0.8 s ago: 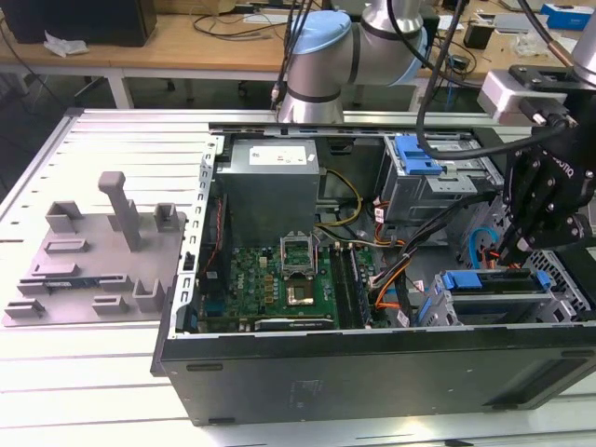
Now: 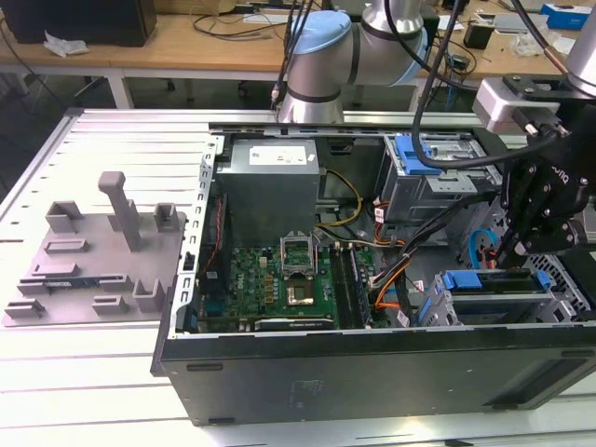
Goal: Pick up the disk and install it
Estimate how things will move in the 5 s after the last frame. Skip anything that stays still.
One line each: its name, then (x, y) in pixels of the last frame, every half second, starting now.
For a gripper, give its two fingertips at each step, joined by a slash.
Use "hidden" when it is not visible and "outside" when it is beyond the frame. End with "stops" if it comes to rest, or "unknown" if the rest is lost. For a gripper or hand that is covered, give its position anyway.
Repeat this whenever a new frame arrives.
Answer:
gripper: (508, 258)/(511, 262) (509, 258)/(512, 263) (508, 261)/(510, 265) (507, 262)/(509, 267) (506, 263)/(509, 268) (506, 264)/(509, 268) (505, 266)/(507, 271) (504, 268)/(506, 272) (502, 269)/(504, 273) (500, 270)/(502, 274) (501, 260)/(508, 275)

